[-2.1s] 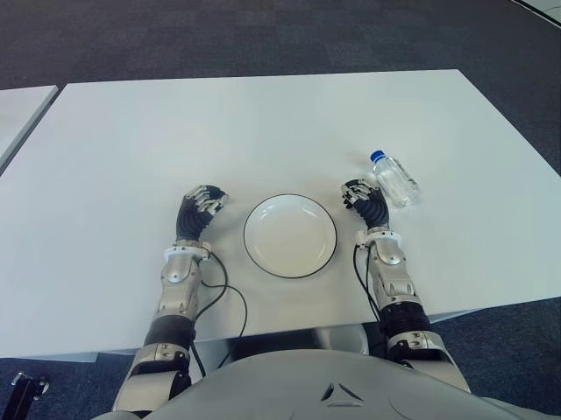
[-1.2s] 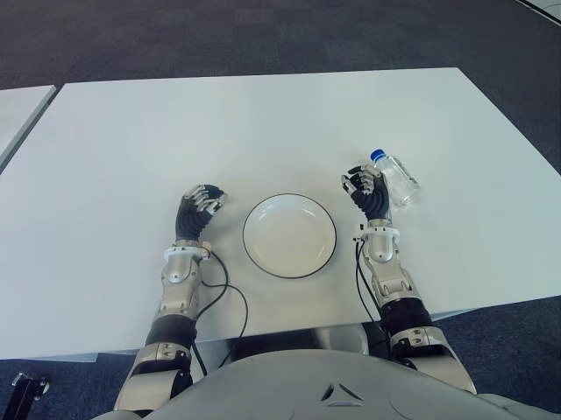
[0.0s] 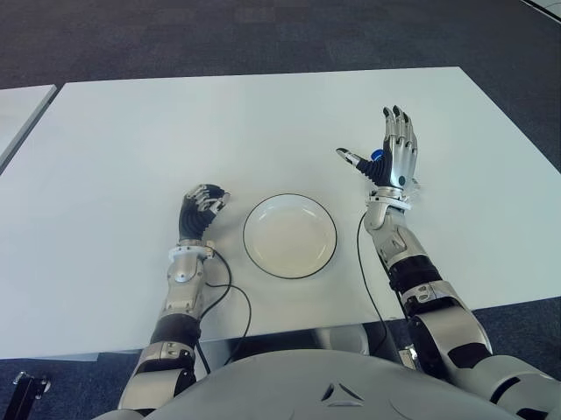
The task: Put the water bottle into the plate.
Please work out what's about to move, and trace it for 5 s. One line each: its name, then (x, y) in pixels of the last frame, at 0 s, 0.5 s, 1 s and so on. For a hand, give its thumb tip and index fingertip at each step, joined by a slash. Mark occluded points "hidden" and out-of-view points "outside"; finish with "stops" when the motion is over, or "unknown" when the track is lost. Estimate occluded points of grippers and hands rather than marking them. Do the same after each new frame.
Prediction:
clear water bottle with blue cap: (395, 179) (395, 179) (395, 179) (399, 180) (403, 182) (403, 183) (407, 184) (405, 180) (404, 176) (398, 171) (388, 157)
right robot hand: (337, 150)/(386, 108) (342, 153)/(386, 127) (349, 159)/(389, 142) (361, 165)/(400, 152) (370, 171)/(409, 159) (372, 177)/(411, 161) (375, 182)/(415, 164) (375, 177)/(413, 162) (374, 172)/(411, 159) (369, 168)/(405, 155) (359, 155)/(396, 140)

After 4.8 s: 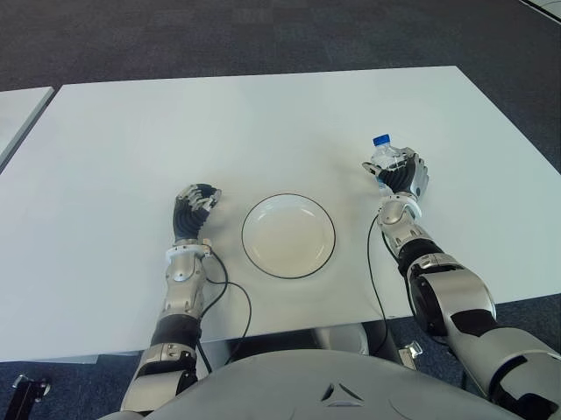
clear water bottle with blue cap: (392, 166) (383, 143) (359, 128) (326, 141) (304, 158) (300, 183) (295, 207) (292, 222) (290, 223) (285, 222) (283, 228)
right robot hand: (363, 165)/(400, 152) (353, 142)/(391, 123) (326, 133)/(362, 103) (294, 157)/(323, 115) (277, 181)/(296, 133) (280, 206)/(289, 159) (284, 231)/(282, 185) (285, 248)/(274, 201) (282, 252)/(266, 201) (276, 253)/(256, 197) (265, 239)/(250, 178)

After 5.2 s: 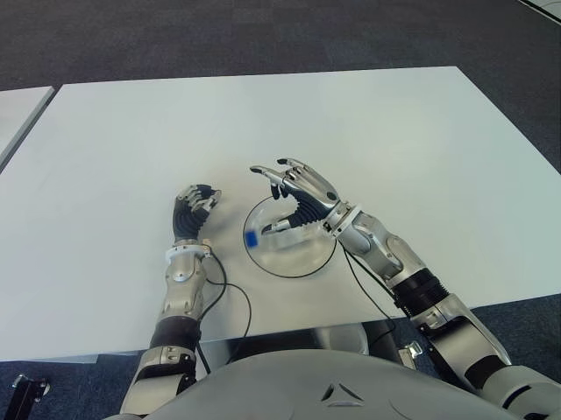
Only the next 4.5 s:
clear water bottle with blue cap: (285, 234) (293, 238) stops
right robot hand: (262, 232)/(250, 169) (263, 227)/(256, 157) (263, 225)/(259, 155) (268, 213)/(273, 142) (284, 191)/(306, 124) (313, 167)/(344, 119) (334, 163)/(350, 147) (345, 162)/(349, 178) (342, 172)/(343, 187) (337, 174)/(341, 190)

